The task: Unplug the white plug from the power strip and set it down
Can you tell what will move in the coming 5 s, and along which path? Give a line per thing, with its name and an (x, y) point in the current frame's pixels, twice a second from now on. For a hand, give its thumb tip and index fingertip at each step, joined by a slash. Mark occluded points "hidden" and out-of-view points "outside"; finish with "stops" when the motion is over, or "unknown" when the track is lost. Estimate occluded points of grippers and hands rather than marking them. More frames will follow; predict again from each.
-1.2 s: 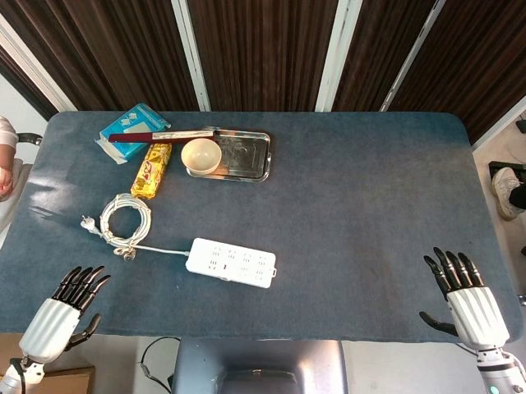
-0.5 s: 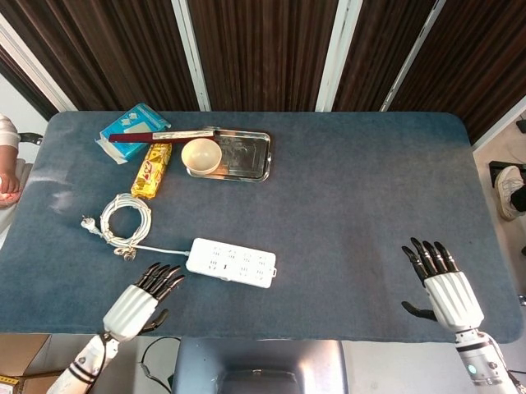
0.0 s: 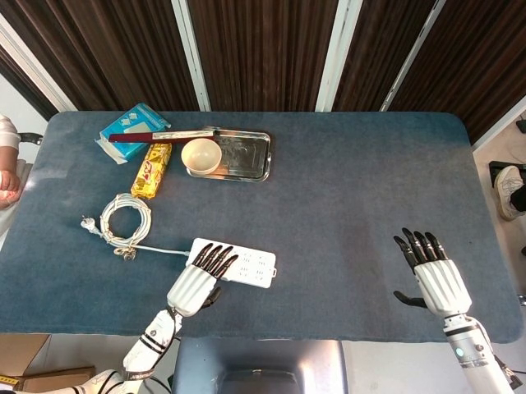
white charger plug: (225, 270) hidden hidden hidden hidden hidden hidden hidden hidden (187, 276) (156, 279)
left robot hand: (219, 287)/(238, 255) (228, 282)/(246, 250) (229, 280)/(245, 248) (227, 278)/(244, 245) (228, 278)/(241, 255) (228, 280)/(241, 260) (229, 283)/(240, 265) (231, 286)/(241, 270) (223, 284)/(234, 268) (191, 285)/(198, 266) (158, 291)/(165, 258)
right robot hand: (394, 292)/(394, 236) (396, 293)/(395, 237) (397, 293)/(397, 237) (398, 295)/(397, 239) (376, 297)/(367, 243) (329, 297)/(308, 254) (279, 296)/(252, 273) (274, 302)/(243, 277) (278, 297)/(248, 271) (301, 281)/(273, 252) (337, 279)/(311, 249)

